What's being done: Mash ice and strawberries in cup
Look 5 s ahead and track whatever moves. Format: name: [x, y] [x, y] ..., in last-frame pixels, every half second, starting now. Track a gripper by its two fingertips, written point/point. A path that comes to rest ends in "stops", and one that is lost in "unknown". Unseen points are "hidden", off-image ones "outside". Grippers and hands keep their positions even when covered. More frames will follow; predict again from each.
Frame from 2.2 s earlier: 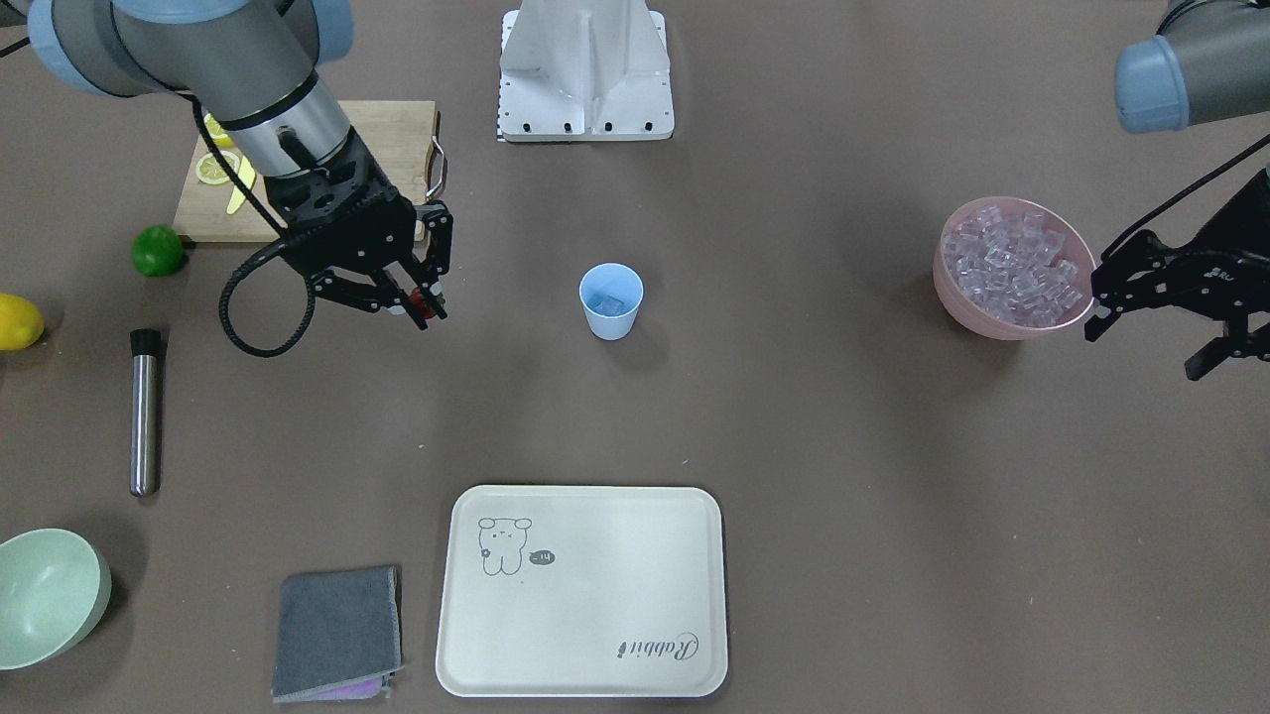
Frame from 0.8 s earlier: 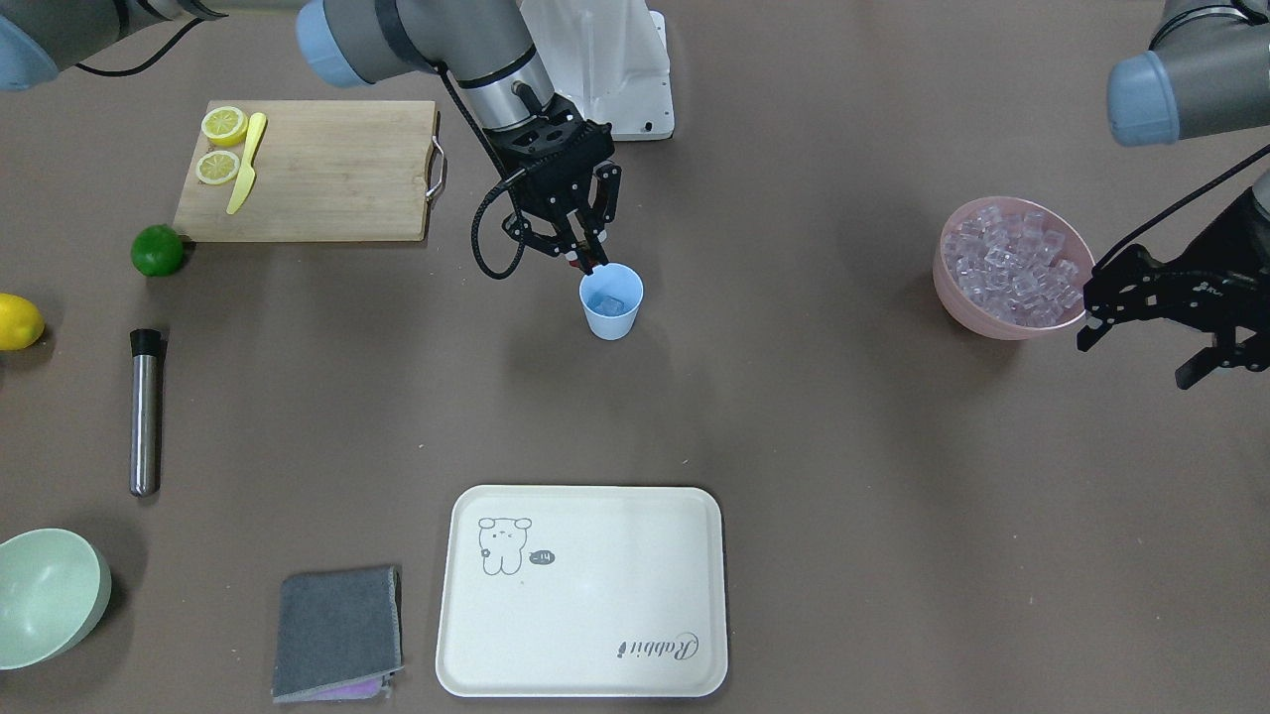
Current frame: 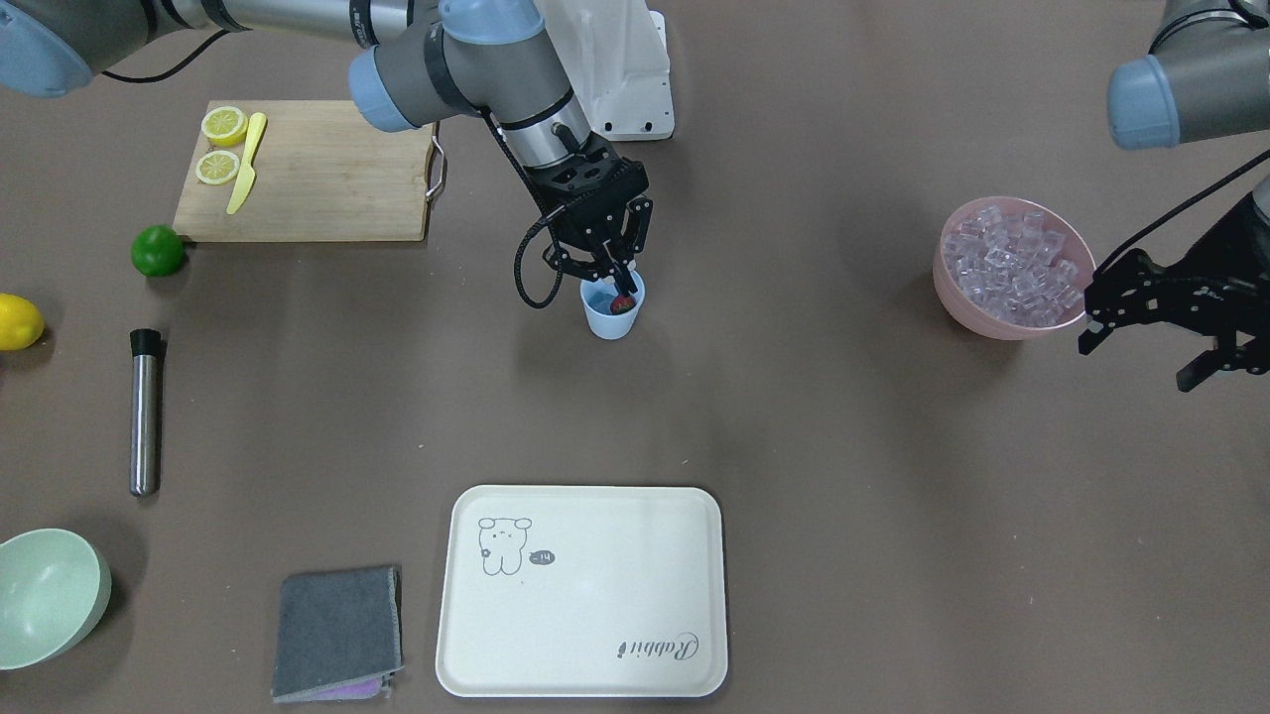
robot's left gripper: [1177, 383]/[1085, 348] [1186, 390]/[1092, 357] [1186, 395]/[1093, 361] [1237, 403]/[1140, 372] outside outside outside outside outside stops
robot's right gripper: [633, 290]/[627, 294] [628, 294]/[622, 298] [603, 300]/[558, 331] [467, 343]/[413, 375] [312, 360]/[234, 390] [179, 377]/[92, 392] [138, 385]/[51, 387] [120, 411]/[38, 415] [126, 430]/[44, 436] [143, 445]/[61, 452] [158, 454]/[76, 461]

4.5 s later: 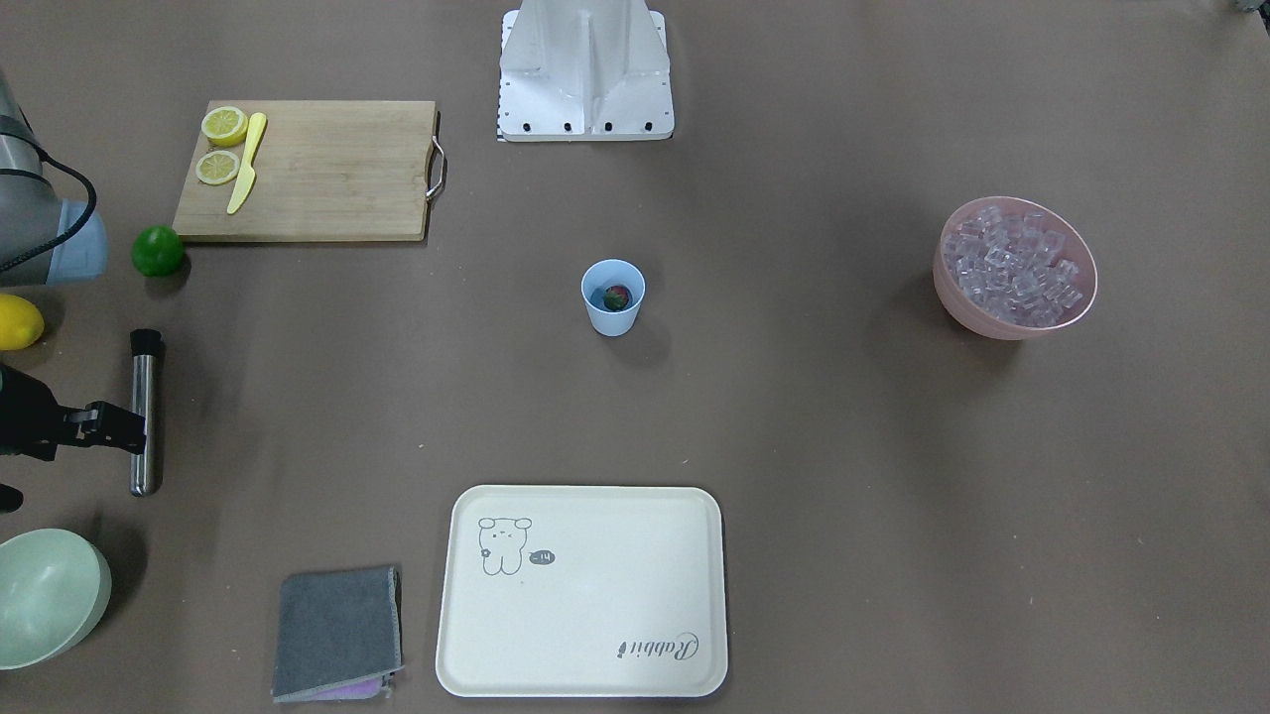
steel muddler with black tip: [145, 411] [145, 411] [145, 411] [145, 411] [144, 411] [129, 415] [115, 420] [116, 396] [152, 376] [227, 366] [340, 339]
robot's right gripper: [142, 445]/[59, 452] [157, 454]/[75, 461] [169, 454]/[93, 461] [178, 449]/[117, 455] [167, 450]/[127, 456] [149, 455]/[124, 460] [107, 468]/[81, 473] [99, 458]/[68, 464] [141, 397]/[107, 408] [212, 384]/[178, 400] [365, 350]/[335, 368]

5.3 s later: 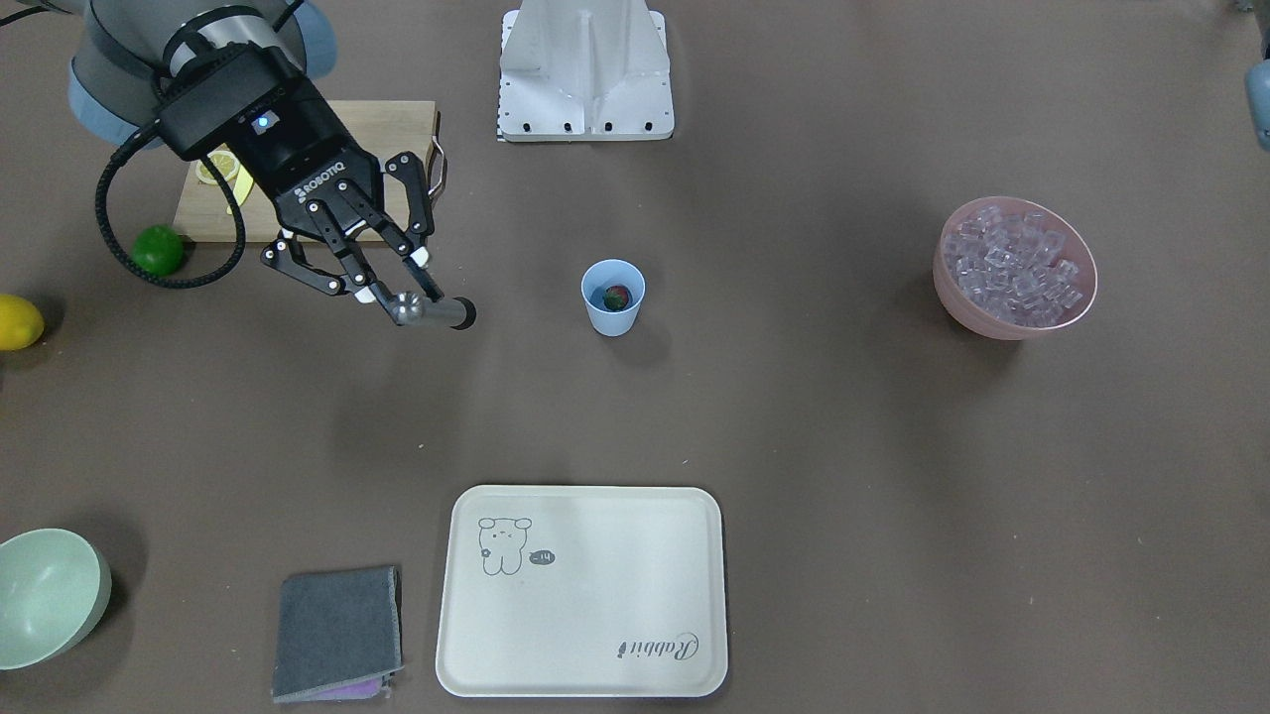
steel muddler with black tip: [433, 311] [482, 285] [532, 259] [573, 238] [578, 240] [583, 241] [589, 243] [598, 249] [608, 255] stops
robot's right gripper: [437, 310]/[410, 329] [527, 247]/[502, 268] [567, 233]/[545, 252] [578, 216]/[555, 232] [576, 214]/[553, 228] [589, 219]/[566, 232] [604, 221]/[581, 234] [617, 228]/[594, 240] [623, 237]/[601, 249] stops

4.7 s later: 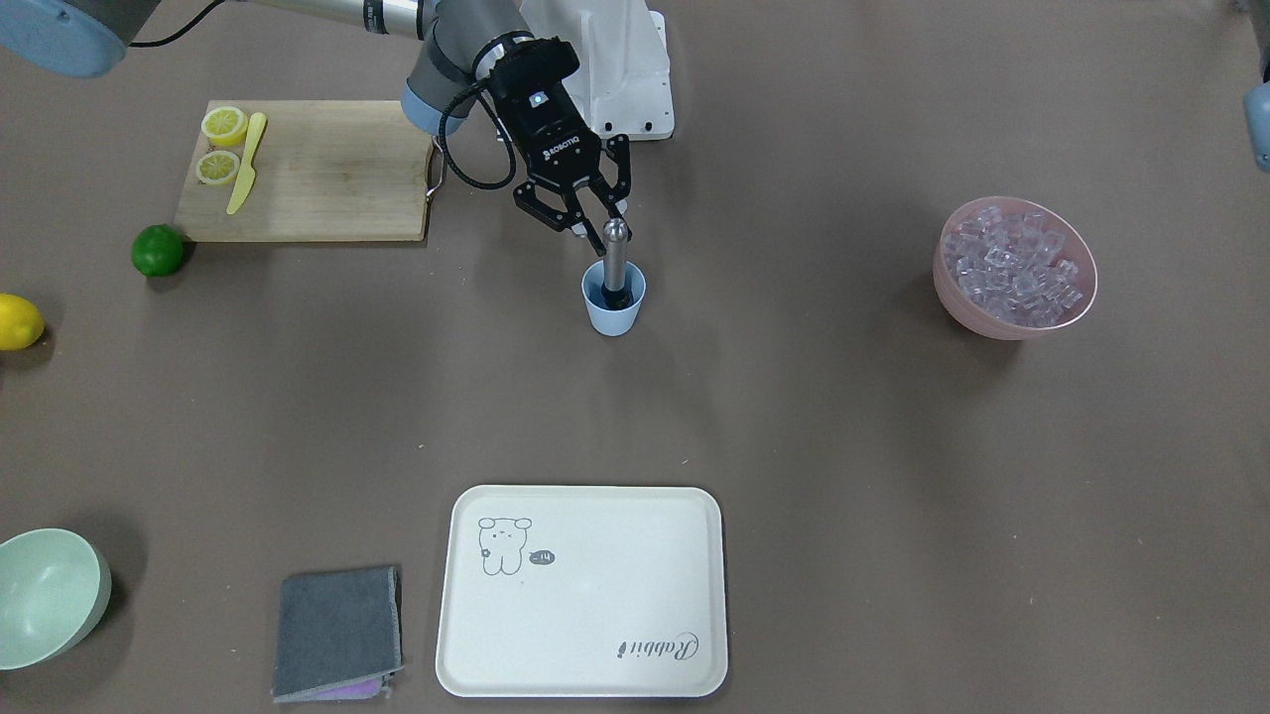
steel muddler with black tip: [615, 264] [615, 260] [615, 256] [615, 255] [615, 258] [615, 261] [586, 282] [544, 311] [483, 342] [336, 377] [188, 413]
robot's left gripper: outside outside outside outside outside outside outside outside outside outside outside/[1218, 376]
robot's right gripper: [629, 242]/[607, 254] [631, 225]/[609, 237] [631, 221]/[608, 233] [630, 234]/[607, 246] [629, 241]/[607, 253] [630, 241]/[609, 253] [622, 240]/[600, 254] [568, 284]/[544, 301] [438, 376]/[413, 393] [273, 449]/[248, 463] [159, 469]/[136, 478]

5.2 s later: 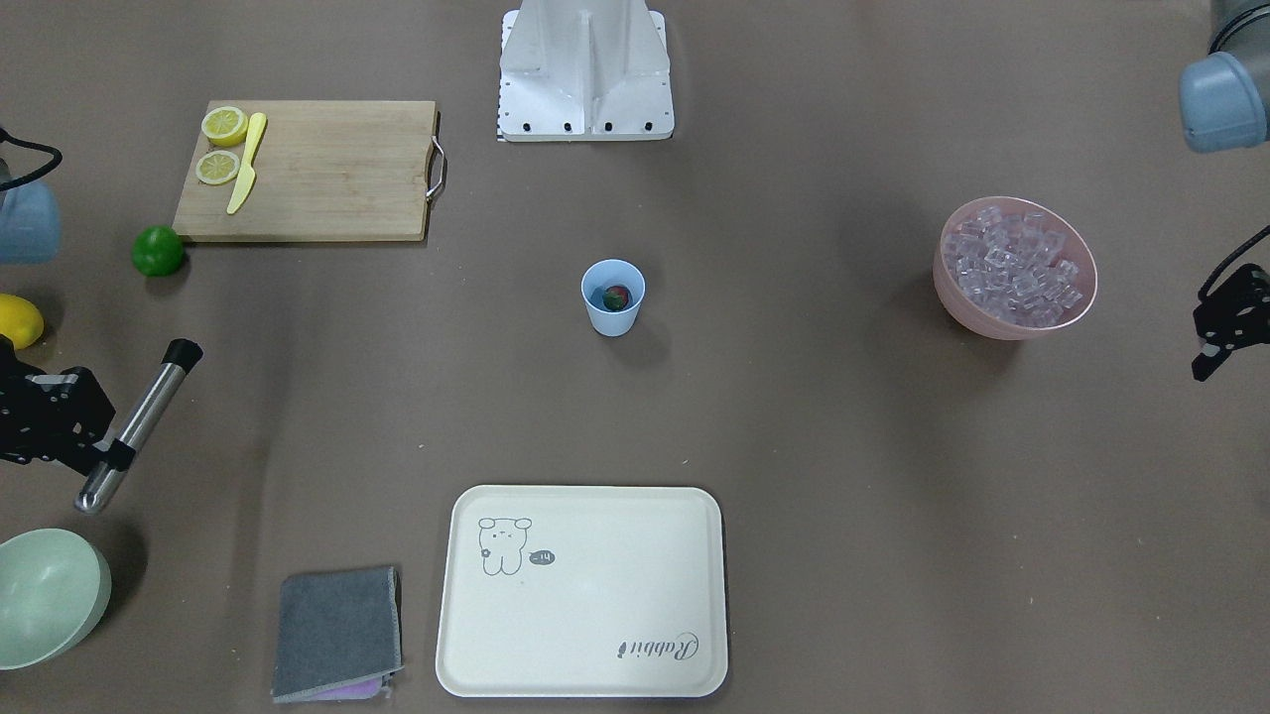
steel muddler with black tip: [139, 424] [116, 419] [134, 407] [157, 394] [177, 391] [188, 391] stops
robot's left gripper: outside/[1202, 375] outside/[1167, 381] [1268, 424]/[1157, 387] outside/[1168, 396] outside/[1166, 390] outside/[1165, 390] outside/[1156, 390] [1266, 424]/[1153, 391] outside/[1211, 375] outside outside
robot's right gripper: [135, 465]/[112, 473] [109, 461]/[87, 467] [139, 448]/[118, 453] [161, 432]/[141, 437] [178, 425]/[159, 430] [182, 422]/[129, 434] [126, 431]/[58, 442] [40, 437]/outside outside outside outside

